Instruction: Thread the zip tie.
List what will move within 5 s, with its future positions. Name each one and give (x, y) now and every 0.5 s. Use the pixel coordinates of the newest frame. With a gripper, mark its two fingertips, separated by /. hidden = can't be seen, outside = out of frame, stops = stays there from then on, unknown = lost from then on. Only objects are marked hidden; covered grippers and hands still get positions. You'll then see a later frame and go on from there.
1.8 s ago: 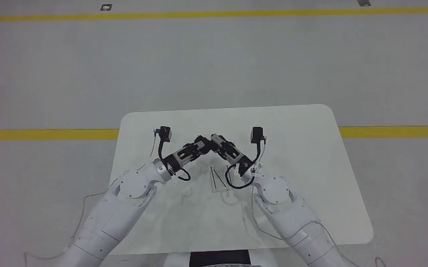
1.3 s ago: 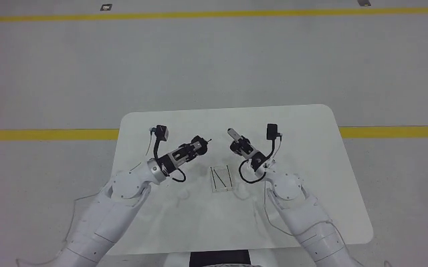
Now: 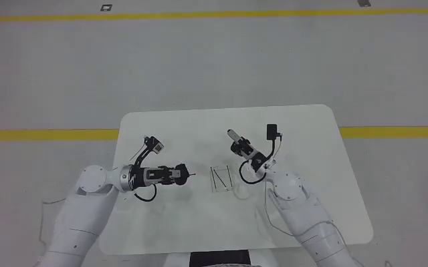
black zip tie: (183, 175) (175, 174) (171, 173) (168, 173) (164, 172) stops
robot's left gripper: (189, 173)/(189, 173) (181, 171)/(181, 171) (170, 170)/(170, 170) stops
robot's right gripper: (229, 130)/(235, 142) (229, 130)/(235, 142) (227, 131)/(234, 142) (211, 159)/(231, 155) (204, 174)/(227, 166) (201, 181)/(224, 171) (198, 181)/(224, 168) (209, 175)/(220, 169) (214, 179)/(224, 172) (214, 181)/(223, 174) (216, 182)/(224, 176)

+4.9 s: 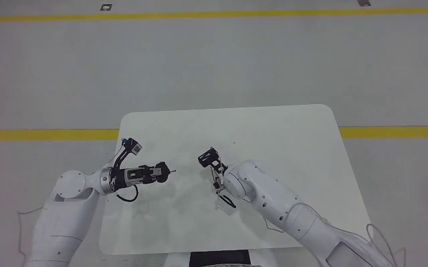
black zip tie: (220, 179) (219, 179) (219, 179) (215, 174) (212, 169) (207, 165) (203, 163) (196, 160) (189, 158) (182, 156) (182, 148)
black zip tie: (164, 172) (164, 172) (164, 172) (164, 172) (164, 172) (166, 173) (168, 173) (172, 174) stops
robot's left gripper: (170, 170)/(170, 170) (170, 170)/(170, 170) (170, 170)/(170, 170) (170, 170)/(170, 170) (170, 170)/(170, 170) (170, 170)/(170, 170) (173, 170)/(173, 170) (178, 172)/(177, 172) stops
robot's right gripper: (216, 182)/(223, 176) (216, 181)/(224, 175) (220, 178)/(221, 178) (220, 176)/(221, 176) (213, 170)/(213, 170) (207, 164)/(207, 164) (201, 163)/(202, 163) (192, 165)/(193, 164) (184, 157)/(184, 157) (183, 156)/(183, 155) (181, 148)/(181, 148)

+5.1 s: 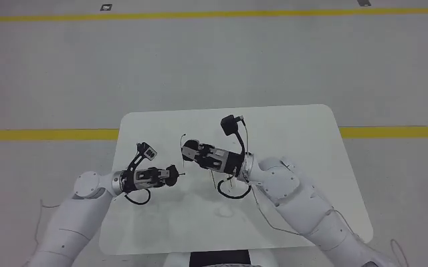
black zip tie: (182, 150) (181, 150) (187, 140) (189, 141) (191, 143) (192, 145) (191, 153) (190, 162) (184, 174) (183, 178) (183, 179)
robot's right gripper: (181, 150)/(181, 149) (180, 149)/(180, 149) (186, 140)/(187, 140) (190, 139)/(190, 138) (190, 146)/(190, 145) (192, 145)/(192, 145) (191, 155)/(192, 155) (190, 161)/(190, 161) (182, 179)/(182, 178) stops

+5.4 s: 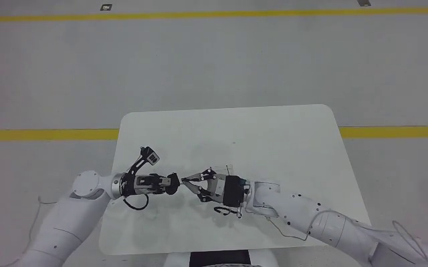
black zip tie: (183, 180) (182, 180) (182, 181) (182, 181) (183, 183) (183, 192) stops
robot's right gripper: (182, 182)/(182, 181) (182, 184)/(182, 183) (181, 184)/(181, 183) (182, 183)/(182, 183) (183, 184)/(183, 183) (182, 194)/(182, 193) stops

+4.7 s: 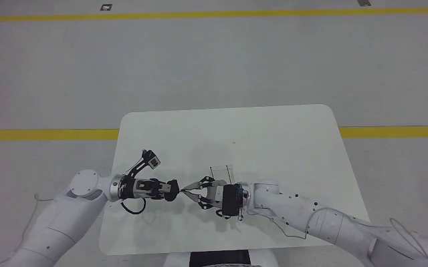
black zip tie: (181, 191) (181, 191) (182, 190) (183, 190) (181, 191) (182, 188) (181, 189) (182, 190) (185, 190) (180, 181) (172, 163)
black zip tie: (174, 191) (174, 191) (174, 191) (174, 191) (174, 191) (174, 191) (174, 191) (174, 191) (174, 191) (171, 184) (168, 170)
robot's left gripper: (180, 190)/(180, 190) (180, 190)/(180, 190) (180, 190)/(180, 190) (180, 190)/(180, 190) (180, 190)/(180, 190) (180, 190)/(180, 190) (180, 190)/(180, 190) (180, 190)/(180, 190) (180, 190)/(180, 190) (181, 189)/(181, 189) (171, 166)/(171, 166)
robot's right gripper: (181, 192)/(182, 191) (182, 193)/(182, 192) (182, 192)/(182, 192) (182, 191)/(182, 191) (180, 193)/(180, 192) (182, 189)/(182, 189) (180, 193)/(180, 192) (181, 191)/(181, 190) (191, 206)/(201, 163) (194, 210)/(203, 162) (197, 195)/(215, 152)

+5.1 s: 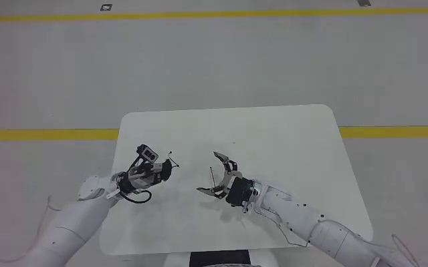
black zip tie: (173, 161) (177, 154) (178, 145) (179, 142) (182, 141) (183, 141) (180, 143) (182, 143) (184, 144) (189, 147) (194, 148)
black zip tie: (169, 169) (174, 164) (176, 156) (178, 153) (182, 152) stops
robot's left gripper: (172, 165)/(172, 165) (176, 160)/(176, 159) (181, 153)/(181, 152) (184, 152)/(184, 152) stops
robot's right gripper: (197, 193)/(216, 150) (195, 189)/(214, 148) (193, 176)/(219, 139) (192, 175)/(220, 138) (192, 167)/(223, 132) (188, 166)/(217, 133) (194, 150)/(194, 150) (190, 152)/(194, 147) (192, 150)/(192, 149) (198, 147)/(198, 147) (203, 145)/(204, 144)

